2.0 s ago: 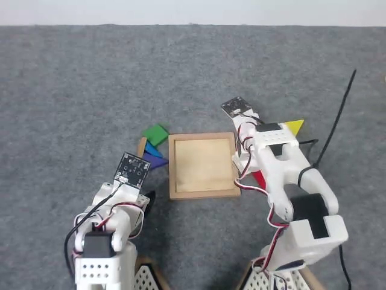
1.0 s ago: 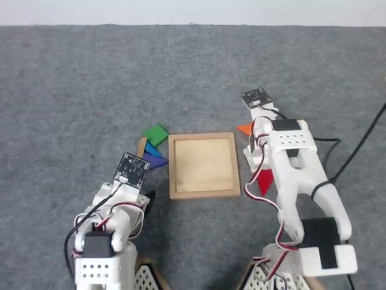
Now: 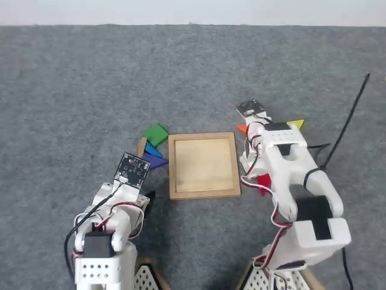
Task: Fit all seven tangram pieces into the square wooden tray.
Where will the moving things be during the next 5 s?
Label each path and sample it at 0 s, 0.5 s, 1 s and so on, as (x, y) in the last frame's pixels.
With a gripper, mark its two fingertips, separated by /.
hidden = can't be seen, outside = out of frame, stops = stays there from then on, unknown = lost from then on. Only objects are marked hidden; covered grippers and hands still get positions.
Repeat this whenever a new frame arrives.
red large triangle: (264, 169) (264, 169) (254, 160) (244, 151) (229, 155) (210, 159) (210, 159) (198, 160) (202, 162) (220, 164) (228, 165)
square wooden tray: (204, 166) (204, 166) (204, 166) (204, 166) (204, 166) (203, 167) (203, 167) (196, 167) (202, 169) (221, 171) (233, 172)
green square: (156, 135) (156, 135) (156, 135) (156, 135) (156, 135) (156, 135) (156, 135) (154, 132) (152, 130) stops
blue small triangle: (152, 150) (152, 150) (152, 150) (152, 150) (152, 150) (152, 150) (152, 150) (148, 151) (144, 151) stops
tan small triangle: (142, 147) (142, 147) (142, 147) (142, 147) (142, 147) (142, 147) (142, 147) (134, 146) (128, 146) stops
purple medium triangle: (152, 162) (152, 162) (152, 162) (152, 162) (152, 162) (152, 162) (152, 162) (144, 164) hidden hidden hidden
right gripper: (255, 167)/(273, 162) (257, 167)/(273, 162) (253, 162)/(267, 157) (248, 150)/(259, 146) (231, 145)/(240, 141) (211, 153)/(219, 149) (219, 159)/(226, 155) (208, 168)/(215, 164) (216, 171)/(222, 167) (246, 168)/(252, 165) (255, 167)/(261, 164)

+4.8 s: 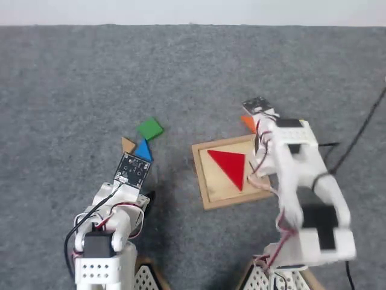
red large triangle: (231, 166) (224, 165) (218, 166) (213, 170) (210, 172) stops
yellow large triangle: (285, 135) (285, 135) (285, 135) (285, 135) (286, 135) (286, 135) (295, 134) (283, 130) (251, 123) (229, 135) (200, 141)
right gripper: (264, 166)/(270, 163) (242, 169)/(248, 167) (234, 166)/(240, 163) (246, 153)/(253, 150) (258, 140)/(269, 139) (271, 128)/(290, 128) (285, 135)/(304, 137) (279, 131)/(288, 133) (247, 123)/(255, 125) (228, 140)/(239, 142) (210, 151)/(228, 155)

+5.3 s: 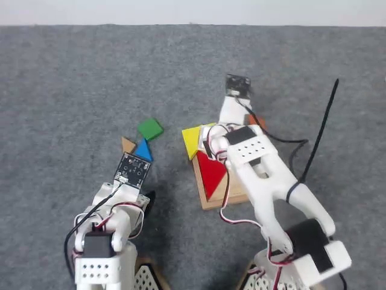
red large triangle: (210, 172) (210, 172) (210, 172) (210, 172) (210, 172) (210, 172) (210, 179) (211, 191) stops
yellow large triangle: (197, 138) (197, 138) (197, 138) (197, 138) (197, 138) (198, 139) (214, 151) (230, 168) (233, 172) (225, 167) (222, 168)
square wooden tray: (230, 172) (230, 172) (230, 172) (230, 172) (230, 172) (230, 172) (228, 177) (227, 185) stops
left gripper: (148, 191)/(153, 192) (148, 191)/(153, 192) (140, 186)/(145, 188) (153, 158)/(158, 160) (166, 130)/(171, 131) (178, 128)/(183, 130) (193, 143)/(198, 145) (209, 155)/(214, 156) (216, 145)/(221, 147) (213, 145)/(218, 147) (207, 155)/(211, 157)
right gripper: (209, 149)/(227, 150) (265, 149)/(283, 149) (291, 181)/(309, 183) (291, 182)/(309, 184) (291, 183)/(309, 185) (282, 186)/(299, 186) (270, 188)/(287, 186) stops

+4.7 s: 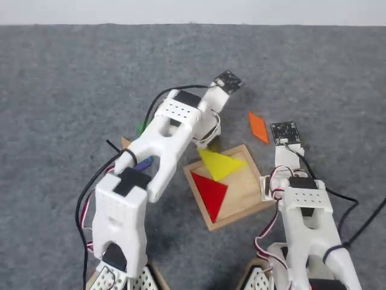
red large triangle: (211, 193) (211, 193) (211, 193) (211, 193) (201, 187) (198, 184) stops
yellow large triangle: (220, 164) (223, 170) (223, 170) (222, 172) (214, 165) (210, 161) stops
orange parallelogram: (258, 127) (258, 127) (258, 127) (258, 127) (258, 127) (258, 127) (259, 129) (260, 130) (266, 134) (276, 139) (303, 147)
square wooden tray: (227, 187) (227, 187) (227, 187) (227, 187) (220, 182) (216, 180) stops
left gripper: (210, 149)/(215, 151) (204, 159)/(209, 161) (223, 184)/(227, 185) (227, 190)/(232, 191) (217, 178)/(222, 178) (210, 154)/(215, 155) (188, 149)/(193, 151) (157, 156)/(162, 158) (145, 159)/(150, 161) stops
right gripper: (268, 188)/(284, 186) (268, 188)/(284, 186) (268, 188)/(284, 186) (268, 188)/(285, 186) (267, 188)/(283, 187) (267, 188)/(283, 187) (262, 170)/(279, 168) (255, 140)/(272, 136) (258, 130)/(274, 127) (266, 134)/(283, 133) (296, 141)/(312, 145)

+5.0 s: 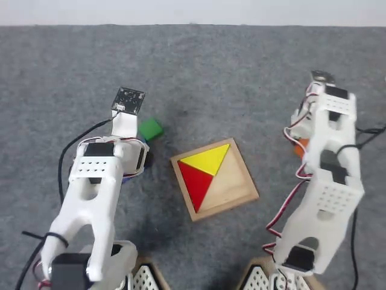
orange parallelogram: (303, 147) (315, 151) hidden (310, 152) (325, 151) (335, 154) (325, 162) (325, 163) (325, 163) hidden (325, 163)
left gripper: (145, 159)/(150, 161) (145, 159)/(150, 161) (145, 159)/(150, 161) (145, 159)/(150, 161) (145, 159)/(150, 161) (145, 159)/(150, 161) (144, 159)/(150, 160) (143, 158)/(150, 159) (142, 157)/(150, 158) (131, 147)/(149, 149) (141, 149)/(160, 151)
right gripper: (296, 141)/(312, 145) (303, 150)/(320, 154) (293, 151)/(310, 155) (297, 150)/(314, 154) (315, 147)/(331, 153) (331, 144)/(346, 151) (327, 150)/(341, 155) (322, 153)/(337, 159) (317, 157)/(333, 163) (305, 163)/(323, 167) (292, 176)/(310, 178)

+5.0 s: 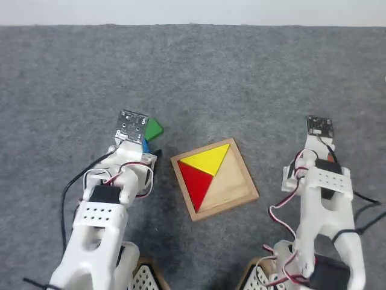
right gripper: (292, 176)/(310, 178) (287, 175)/(305, 176) (291, 161)/(310, 161) (304, 158)/(323, 160) (313, 157)/(333, 162) (328, 158)/(346, 166) (345, 162)/(362, 171) (344, 166)/(360, 176) (335, 164)/(353, 172) (334, 171)/(351, 179) (335, 175)/(352, 182)

